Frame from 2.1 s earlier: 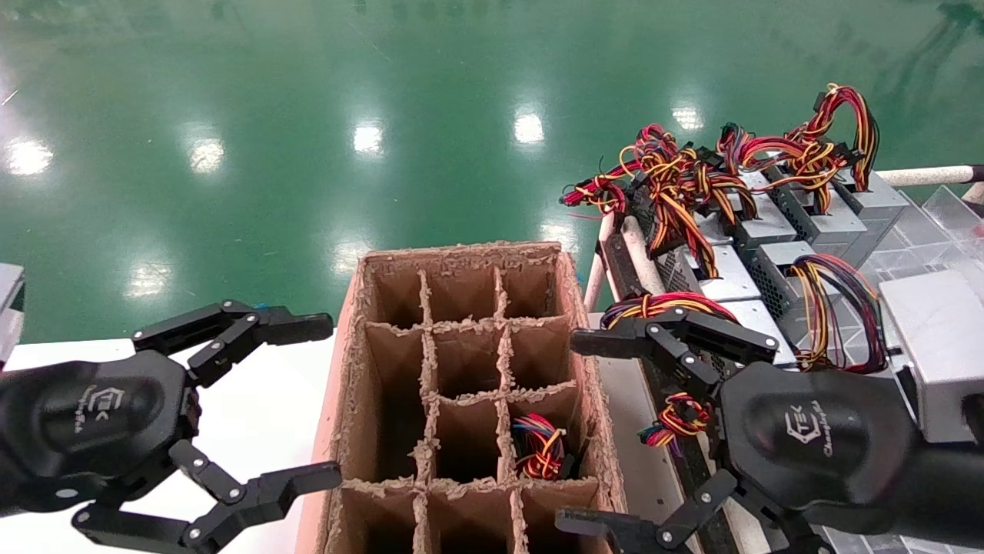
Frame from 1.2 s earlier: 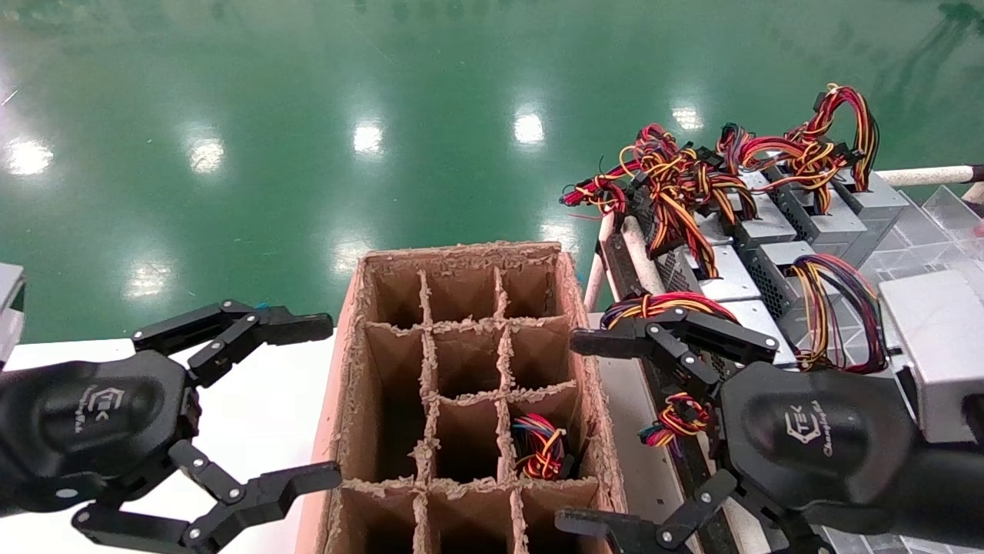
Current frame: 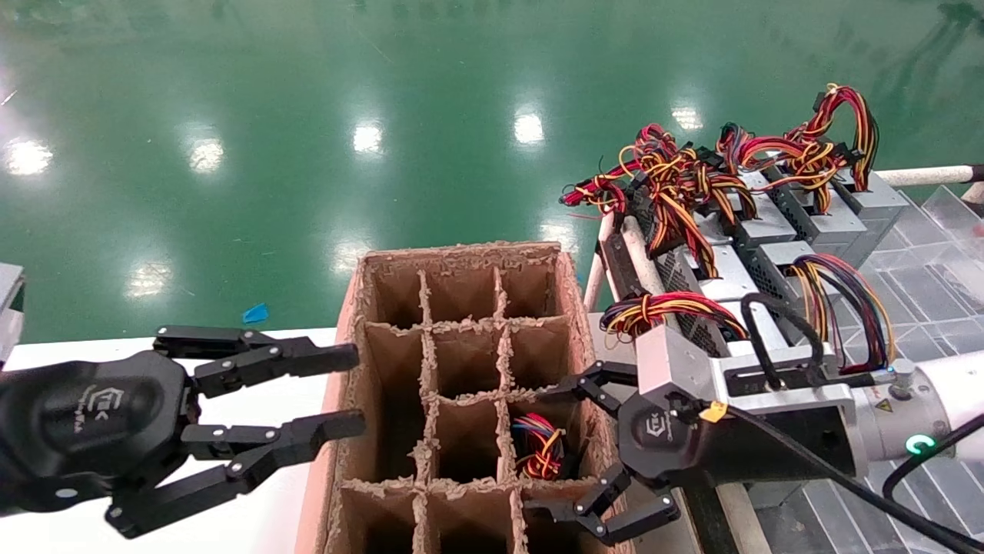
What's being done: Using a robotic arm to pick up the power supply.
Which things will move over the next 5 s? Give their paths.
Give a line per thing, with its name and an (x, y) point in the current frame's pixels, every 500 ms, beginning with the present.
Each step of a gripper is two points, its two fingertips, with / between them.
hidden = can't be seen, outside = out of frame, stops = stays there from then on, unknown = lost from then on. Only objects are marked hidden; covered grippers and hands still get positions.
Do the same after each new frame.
gray power supply with colored cables: (543, 460) (543, 460) (543, 460) (543, 460) (547, 443) (557, 400) (567, 357) (614, 279) (736, 170) (909, 175) (949, 284)
left gripper: (357, 356)/(363, 422) (360, 380)/(363, 396) stops
right gripper: (530, 394)/(521, 506) (541, 411)/(535, 502) (542, 420)/(537, 483) (542, 430)/(540, 465) (552, 392)/(551, 413) (575, 284)/(575, 310) (598, 176)/(599, 207) (612, 111)/(613, 145) outside outside outside

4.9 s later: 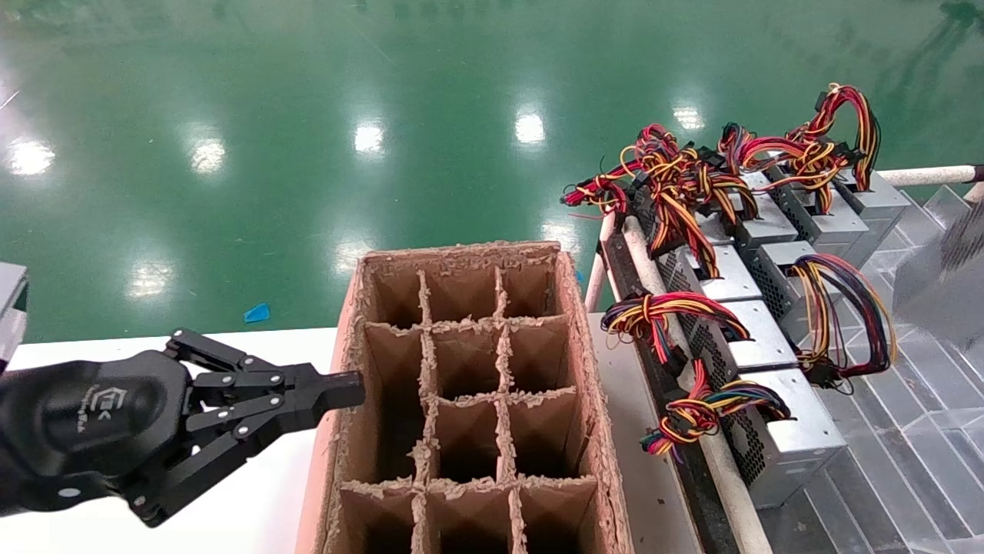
gray power supply with colored cables: (955, 277) (928, 312) (914, 347) (907, 343) (901, 340) (896, 338) (896, 342) stops
left gripper: (360, 382)/(363, 394) (360, 382)/(363, 394) (360, 382)/(363, 394) (360, 382)/(363, 394) (360, 382)/(363, 394) (360, 382)/(363, 394) (360, 382)/(363, 394) (360, 382)/(363, 394) (360, 382)/(363, 394) (360, 369)/(364, 405) (351, 343)/(358, 440)
right gripper: outside outside outside outside outside (956, 213)/(958, 231) (972, 179)/(961, 222) outside (915, 162)/(863, 269) (780, 203)/(747, 317) (669, 263)/(647, 397)

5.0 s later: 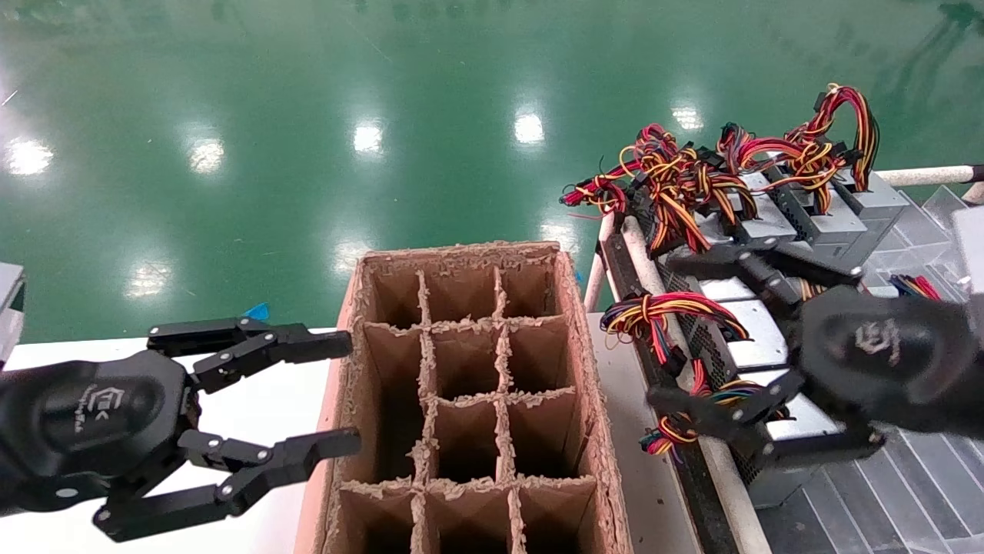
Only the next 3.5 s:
left gripper: (351, 343)/(358, 440) (341, 334)/(349, 457) (331, 325)/(340, 474) stops
right gripper: (669, 263)/(647, 397) (617, 307)/(599, 466) (566, 351)/(550, 534) (569, 346)/(555, 526) stops

